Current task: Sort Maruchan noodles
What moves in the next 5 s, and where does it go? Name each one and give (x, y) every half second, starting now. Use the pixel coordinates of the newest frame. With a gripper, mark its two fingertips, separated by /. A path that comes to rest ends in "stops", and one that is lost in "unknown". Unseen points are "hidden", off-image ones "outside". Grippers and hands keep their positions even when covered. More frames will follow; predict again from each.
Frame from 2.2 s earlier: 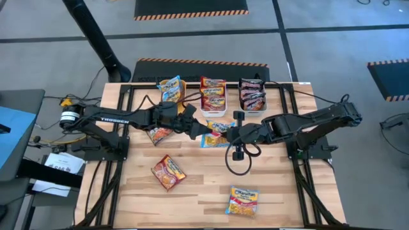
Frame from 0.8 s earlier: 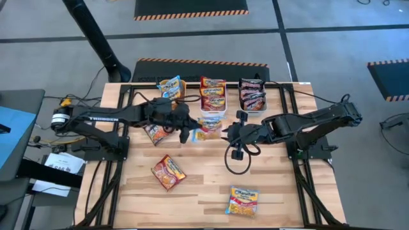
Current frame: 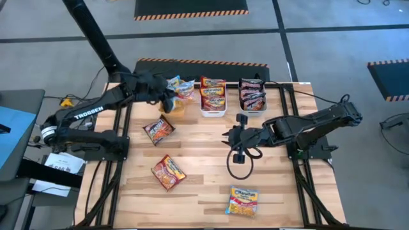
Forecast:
blue and yellow Maruchan noodle packet: (183, 91) (177, 91) (173, 94) (170, 97) (171, 100) (173, 102) stops
robot's left gripper: (178, 93)/(178, 93) (173, 90)/(173, 90) (168, 91)/(168, 91) (162, 92)/(162, 92) (165, 96)/(165, 96) (165, 98)/(167, 100) (165, 93)/(168, 96) (169, 96)/(171, 98) (168, 103)/(170, 106) (169, 109)/(172, 111) (168, 104)/(171, 107)

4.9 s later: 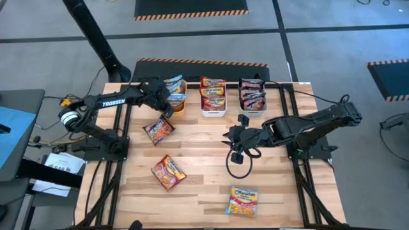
robot's left gripper: (167, 105)/(170, 108) (171, 106)/(174, 108) (169, 102)/(172, 104) (167, 108)/(168, 111) (170, 128)/(170, 132) (170, 140)/(170, 143) (172, 150)/(171, 153) (172, 150)/(170, 154) (179, 155)/(178, 160) (173, 167)/(171, 172) (168, 173)/(167, 177)
robot's right gripper: (221, 142)/(223, 135) (221, 142)/(223, 135) (222, 144)/(224, 138) (223, 150)/(224, 144) (222, 151)/(222, 145) (222, 151)/(222, 145) (222, 151)/(223, 145) stops

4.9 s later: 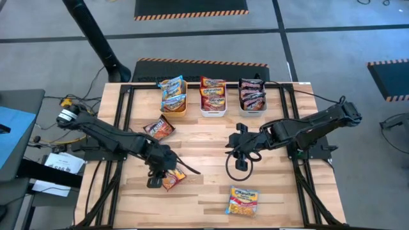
red and yellow Maruchan noodle packet: (169, 172) (169, 172) (169, 172) (169, 172) (168, 172) (169, 172) (173, 172) (180, 175) (192, 175) (203, 173) (210, 166)
robot's left gripper: (168, 172)/(167, 177) (169, 172)/(169, 176) (171, 169)/(171, 174) (172, 168)/(172, 173) (173, 167)/(172, 175) (170, 168)/(170, 176) (172, 170)/(172, 173) (184, 177)/(184, 177) (195, 177)/(195, 177) (204, 174)/(204, 174) (215, 169)/(215, 169)
robot's right gripper: (225, 153)/(225, 146) (224, 153)/(224, 147) (223, 153)/(224, 147) (223, 153)/(223, 147) (223, 153)/(223, 147) (223, 153)/(223, 147) (222, 153)/(222, 147) (223, 158)/(224, 152) (227, 172)/(228, 166) (223, 172)/(225, 165) (224, 172)/(229, 166)

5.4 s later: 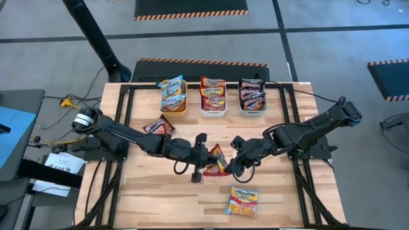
red and yellow Maruchan noodle packet: (217, 161) (217, 157) (218, 158) (218, 158) (224, 155) (221, 146) (217, 128) (214, 115) (212, 107) (210, 101) (210, 103)
robot's left gripper: (219, 161)/(219, 161) (221, 157)/(221, 157) (221, 156)/(221, 156) (220, 159)/(219, 161) (213, 151)/(213, 156) (203, 155)/(202, 160) (201, 157)/(200, 162) stops
robot's right gripper: (223, 171)/(228, 166) (221, 165)/(226, 161) (223, 164)/(224, 163) (227, 163)/(227, 163) (231, 160)/(231, 159) (230, 156)/(230, 156) (223, 128)/(223, 127) (222, 93)/(222, 93) (214, 88)/(214, 87) (216, 92)/(216, 91) (217, 98)/(217, 95)

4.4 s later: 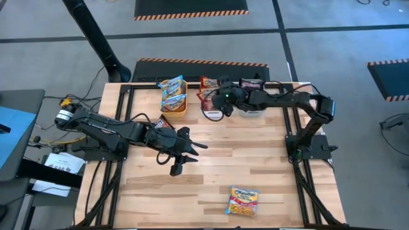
robot's right gripper: (215, 91)/(215, 90) (215, 98)/(215, 96) (219, 97)/(219, 93) (224, 99)/(224, 92) (231, 98)/(232, 91) (217, 114)/(219, 106) (215, 107)/(217, 102) stops

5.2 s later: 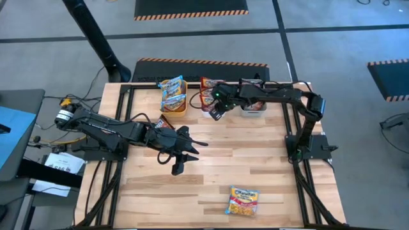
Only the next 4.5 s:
robot's right gripper: (215, 109)/(218, 106) (221, 108)/(224, 105) (221, 109)/(224, 106) (219, 110)/(221, 107) (224, 110)/(227, 106) (234, 124)/(236, 120) (241, 139)/(242, 134) (259, 146)/(261, 140) (254, 164)/(256, 159) (247, 191)/(247, 185)

